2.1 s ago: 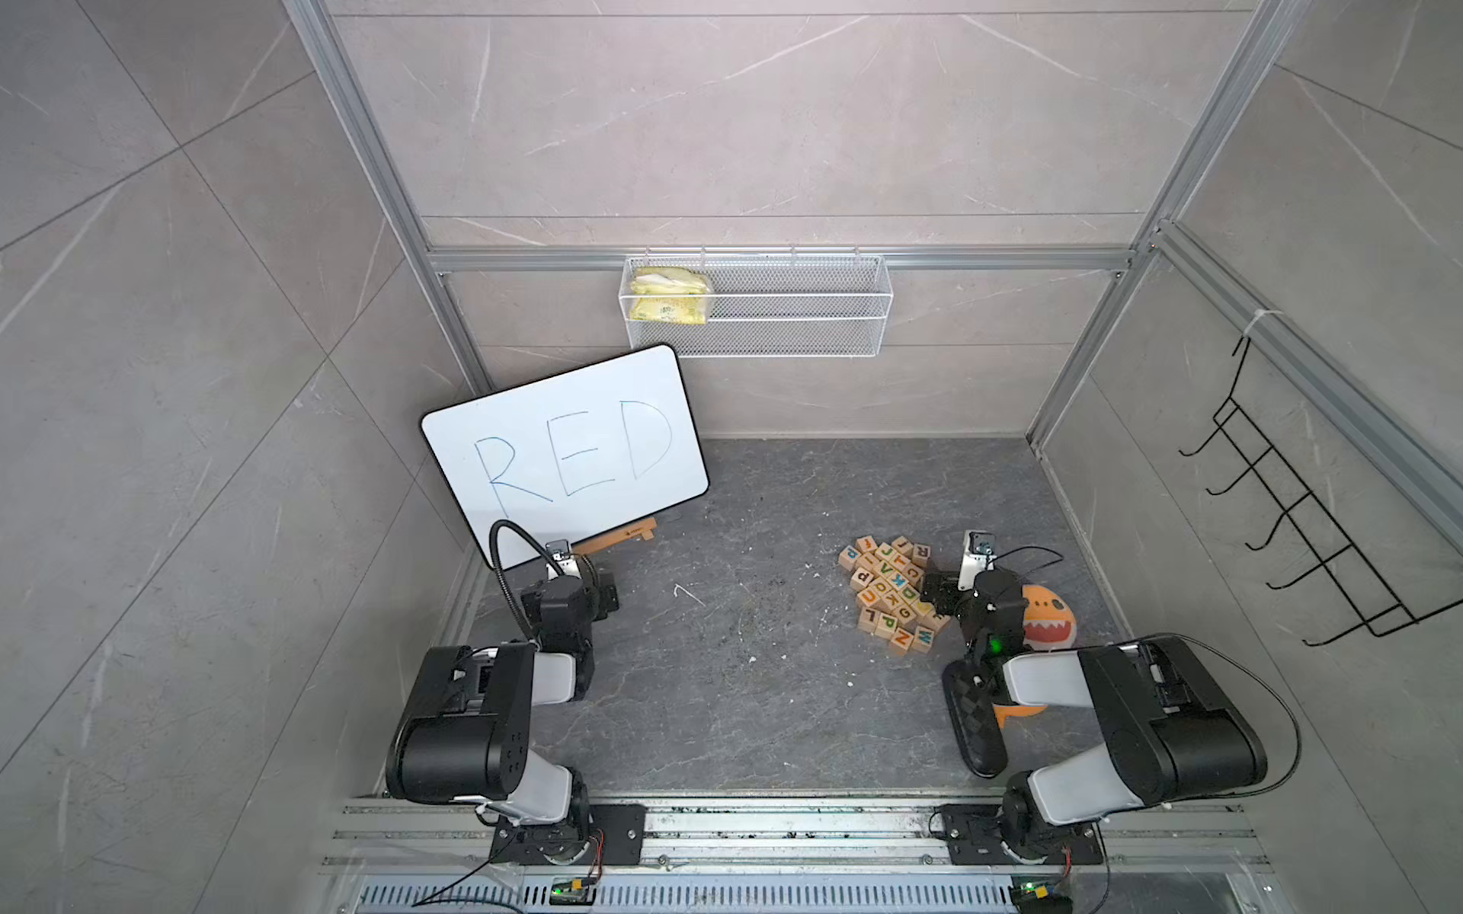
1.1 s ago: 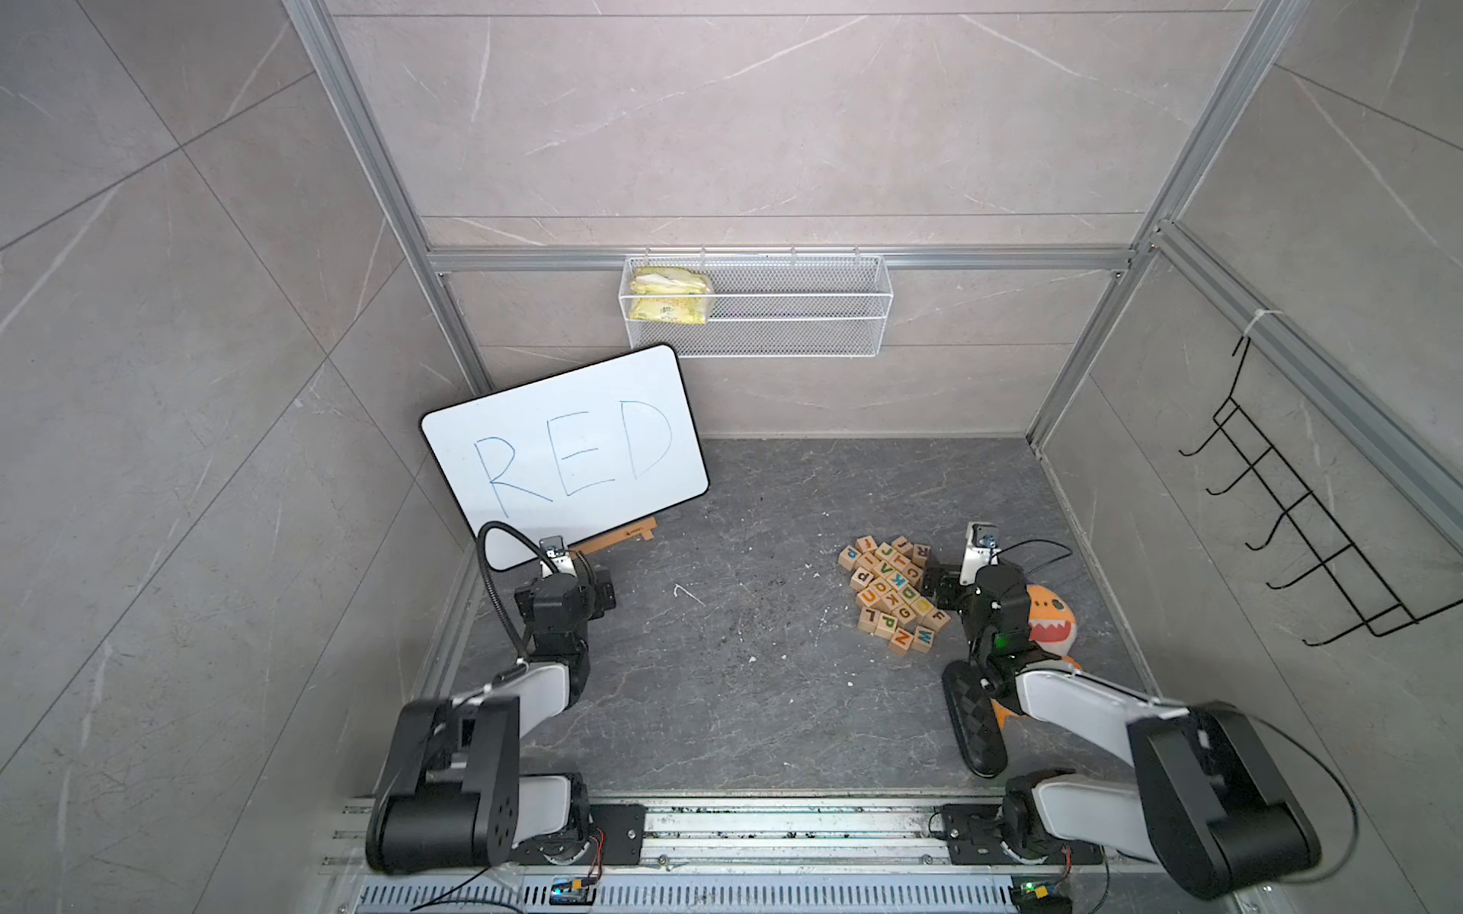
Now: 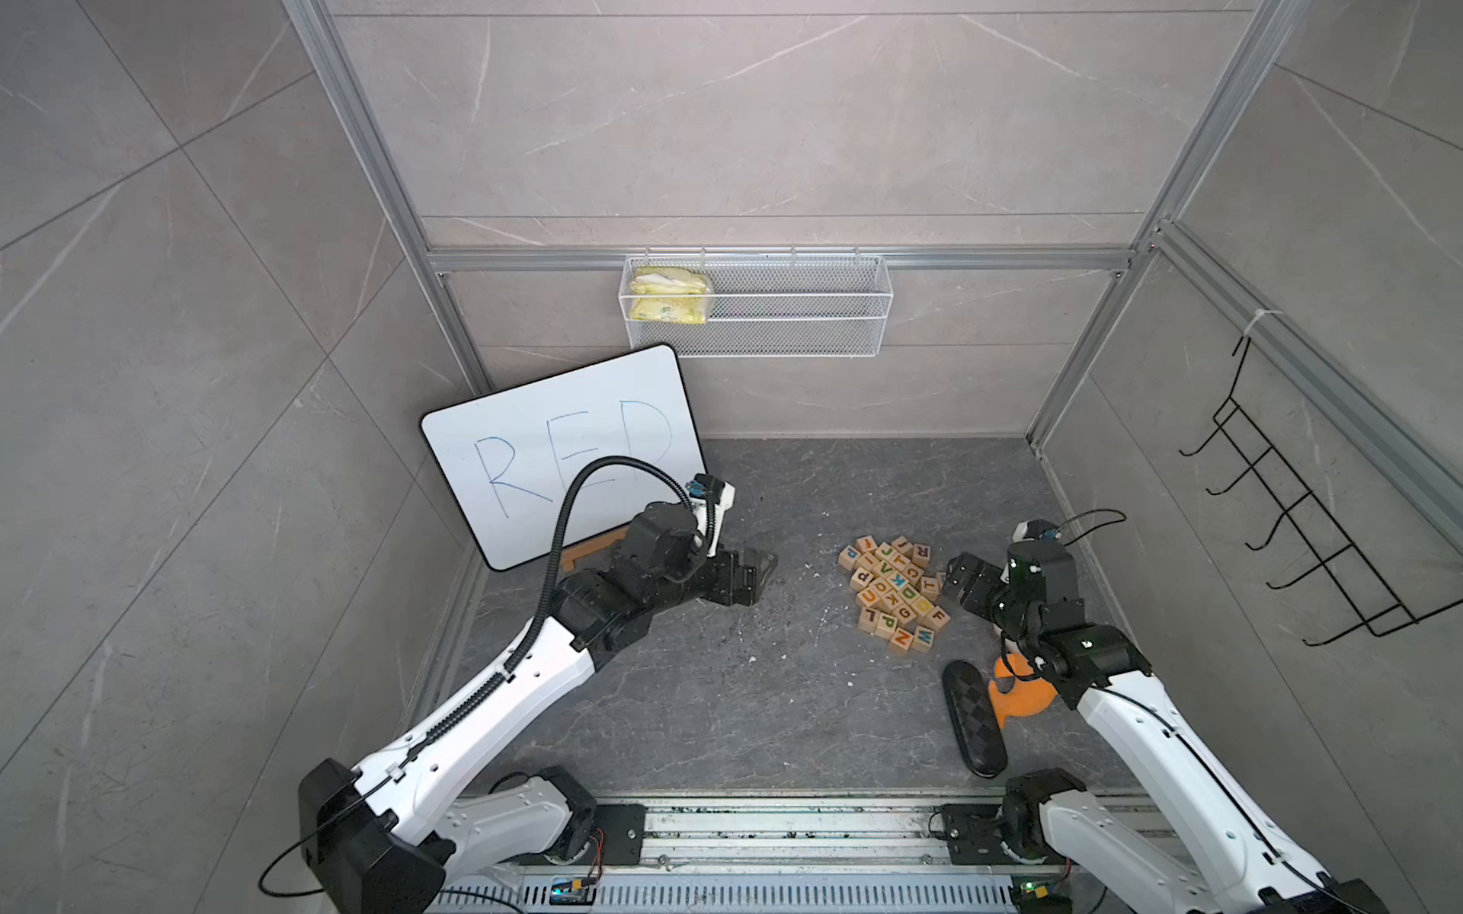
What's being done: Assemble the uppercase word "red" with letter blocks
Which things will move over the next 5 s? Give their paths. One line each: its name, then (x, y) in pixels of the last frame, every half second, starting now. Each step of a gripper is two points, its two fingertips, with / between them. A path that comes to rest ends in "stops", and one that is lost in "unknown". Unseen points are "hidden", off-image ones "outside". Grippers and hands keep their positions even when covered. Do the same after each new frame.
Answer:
left gripper: (761, 594)/(775, 555) (754, 651)/(768, 615) stops
right gripper: (942, 587)/(955, 555) (937, 594)/(951, 562) (935, 596)/(946, 564) (929, 602)/(940, 569) (921, 609)/(930, 574) (917, 608)/(926, 574) (917, 604)/(928, 570) (914, 548)/(926, 514) (930, 560)/(943, 526) (928, 564)/(941, 531) (914, 576)/(925, 541)

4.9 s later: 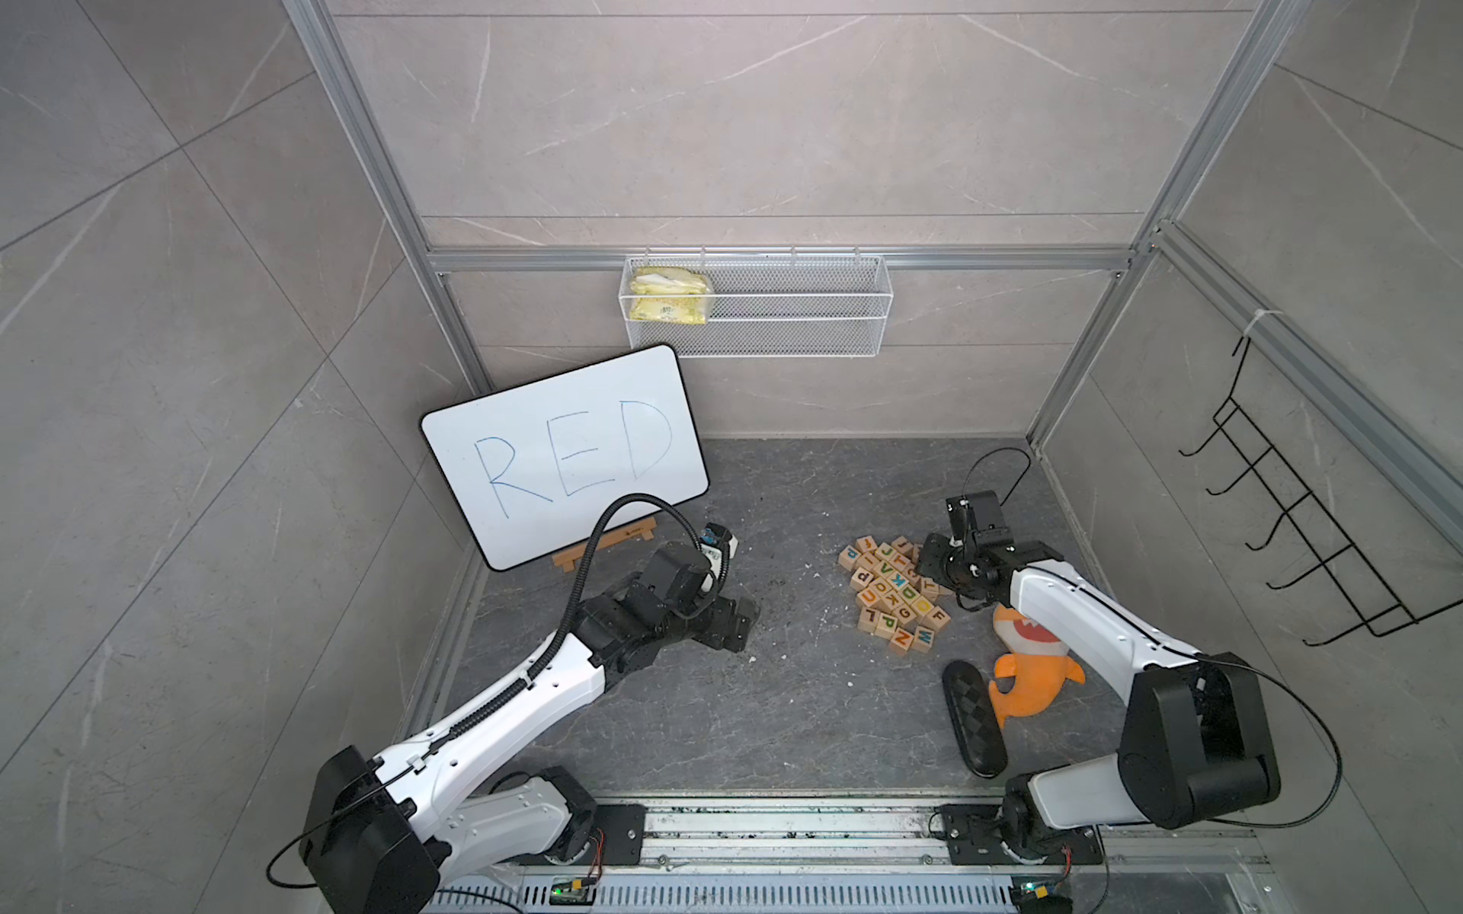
right gripper: (917, 571)/(928, 537) (903, 594)/(913, 558) (919, 606)/(928, 569) (918, 604)/(929, 568) (920, 601)/(932, 565) (934, 603)/(936, 564) (951, 605)/(940, 563) (967, 608)/(944, 562) (953, 590)/(932, 558) (940, 572)/(919, 554) (926, 569)/(905, 553)

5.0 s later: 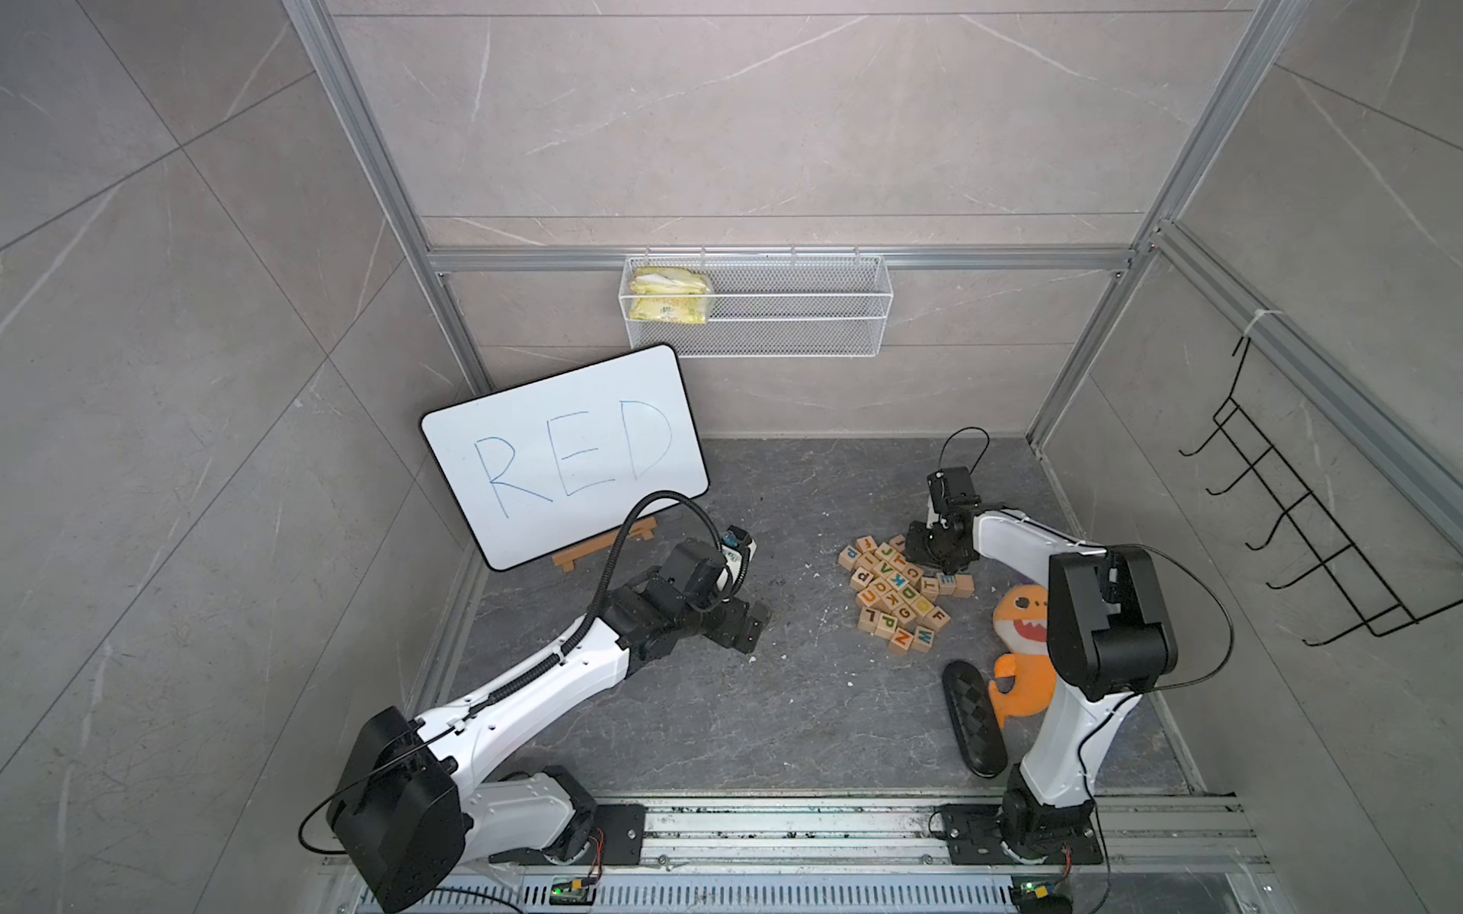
left gripper: (754, 649)/(768, 612) (754, 649)/(768, 612) (742, 644)/(755, 605) (688, 621)/(693, 582) (626, 608)/(616, 572) (610, 608)/(596, 574) (618, 610)/(606, 576) (618, 610)/(606, 576) (617, 610)/(604, 576) (611, 612)/(597, 578) (601, 610)/(585, 576)
right gripper: (926, 569)/(905, 553) (925, 562)/(907, 550) (907, 561)/(890, 547) (811, 574)/(795, 558) (674, 638)/(658, 617) (659, 640)/(644, 625) (676, 642)/(666, 622) (670, 637)/(661, 618) (671, 639)/(662, 619) (665, 656)/(656, 632) (649, 656)/(638, 628)

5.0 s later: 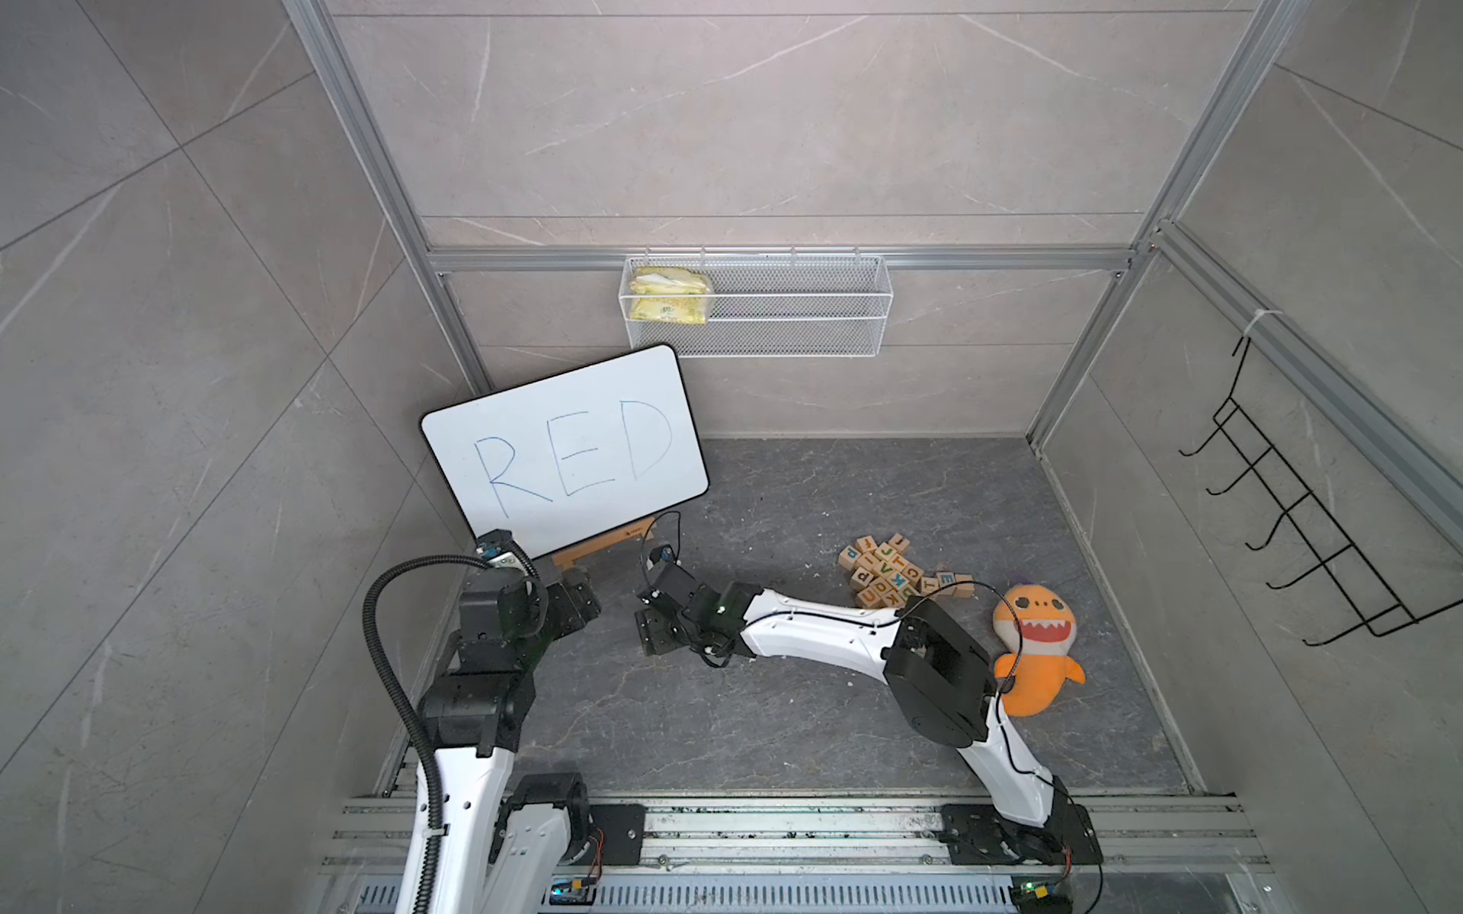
wooden letter block R: (649, 633) (648, 636) (671, 644) (666, 632) hidden hidden hidden hidden hidden hidden (622, 619)
left gripper: (601, 610)/(585, 576) (594, 610)/(578, 578) (594, 610)/(578, 578) (594, 610)/(578, 578) (596, 610)/(581, 578) (597, 610)/(581, 578) (597, 608)/(581, 576) (582, 613)/(566, 581) (573, 614)/(555, 582) (571, 615)/(553, 583) (588, 607)/(570, 575)
right gripper: (649, 656)/(638, 628) (644, 663)/(632, 629) (670, 669)/(657, 637) (681, 640)/(669, 610) (668, 657)/(655, 623) (654, 654)/(640, 620) (651, 656)/(637, 624) (614, 643)/(603, 613) (611, 648)/(600, 618) (607, 645)/(595, 616) (697, 622)/(686, 593)

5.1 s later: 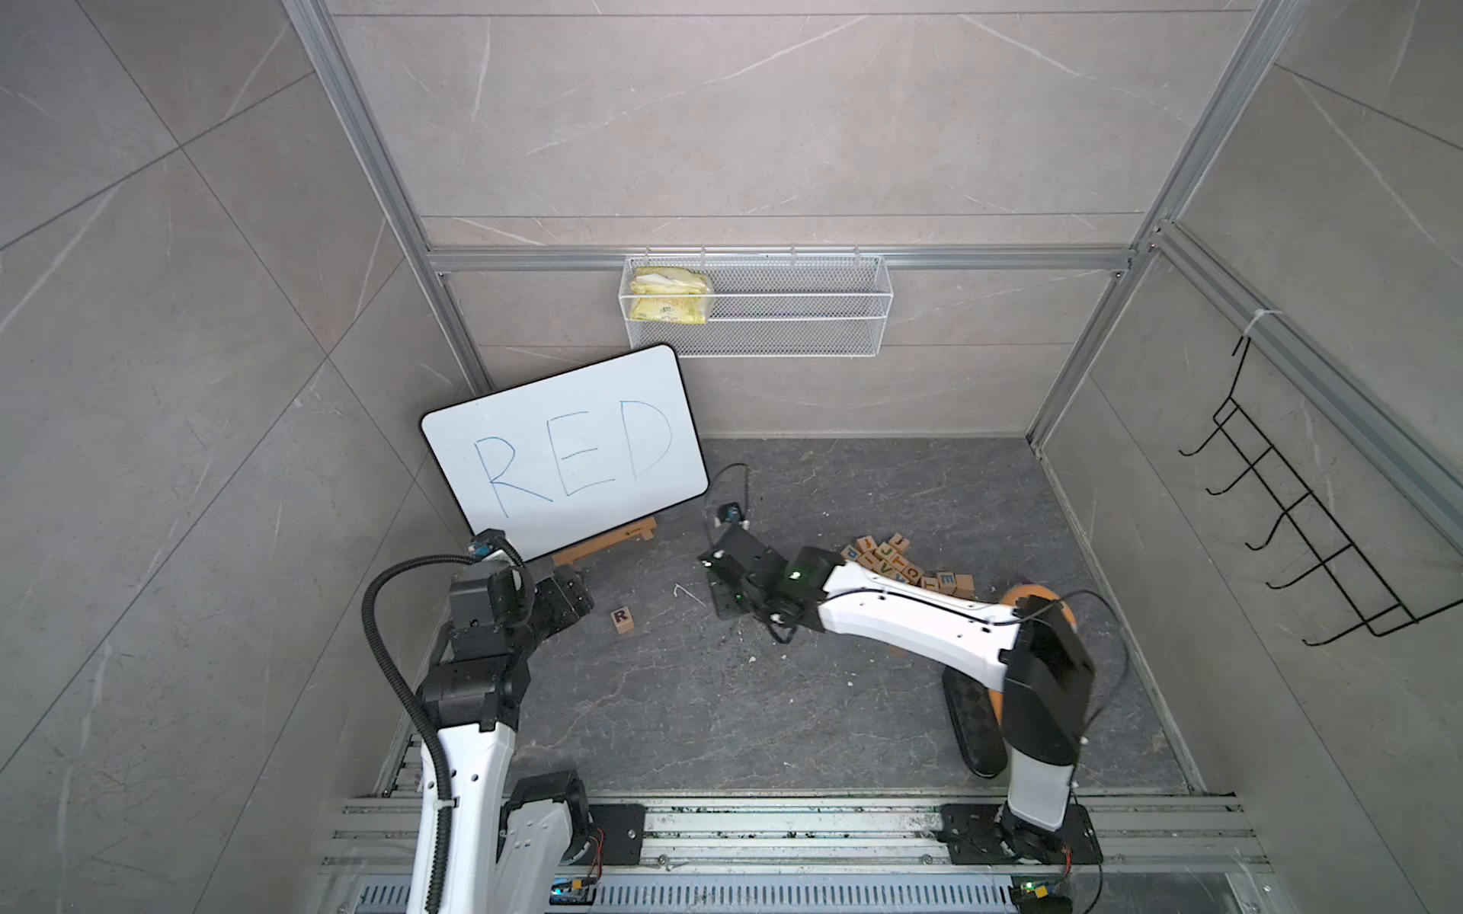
left gripper: (592, 606)/(574, 574) (647, 611)/(639, 577) (700, 619)/(702, 582) (702, 617)/(704, 580) (701, 617)/(704, 581) (695, 619)/(699, 583) (693, 621)/(698, 583) (693, 622)/(697, 583) (667, 609)/(665, 573) (613, 589)/(599, 556) (580, 579)/(560, 547)
right gripper: (720, 617)/(709, 587) (820, 606)/(820, 575) (911, 597)/(919, 565) (925, 596)/(925, 563) (962, 603)/(923, 566) (958, 601)/(920, 565) (956, 599)/(925, 571) (955, 599)/(928, 574) (900, 581)/(878, 560) (765, 594)/(749, 574) (665, 623)/(652, 600)

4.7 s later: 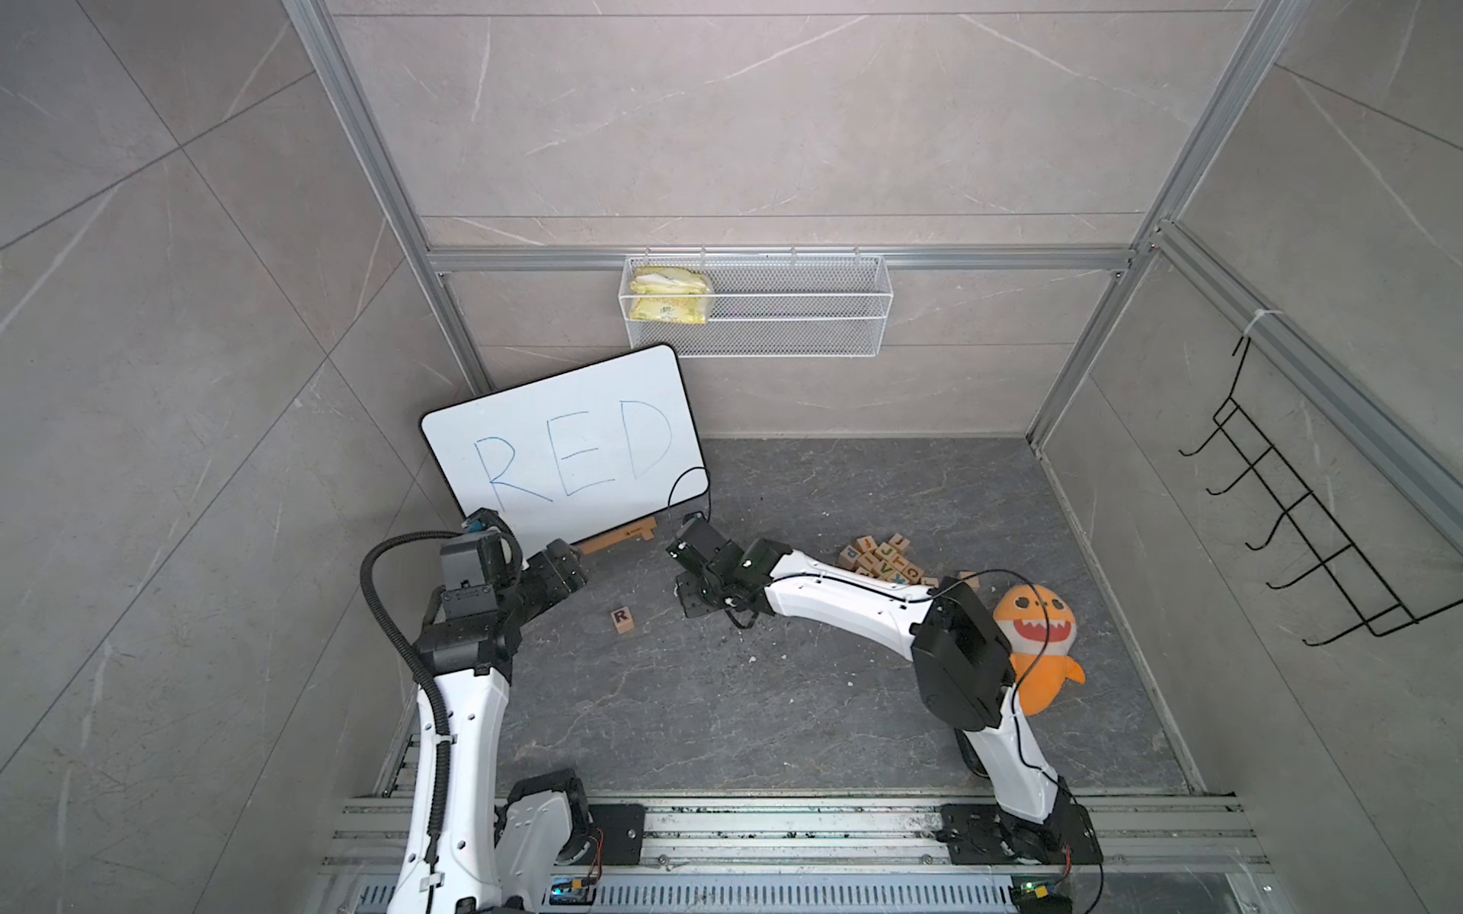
right gripper: (690, 617)/(677, 594) (642, 628)/(631, 606) (640, 633)/(629, 608) (638, 631)/(627, 606) (651, 640)/(638, 610) (662, 626)/(651, 596) (664, 626)/(655, 597) (658, 631)/(649, 601) (652, 637)/(642, 605) (663, 642)/(654, 610) (667, 622)/(659, 592)

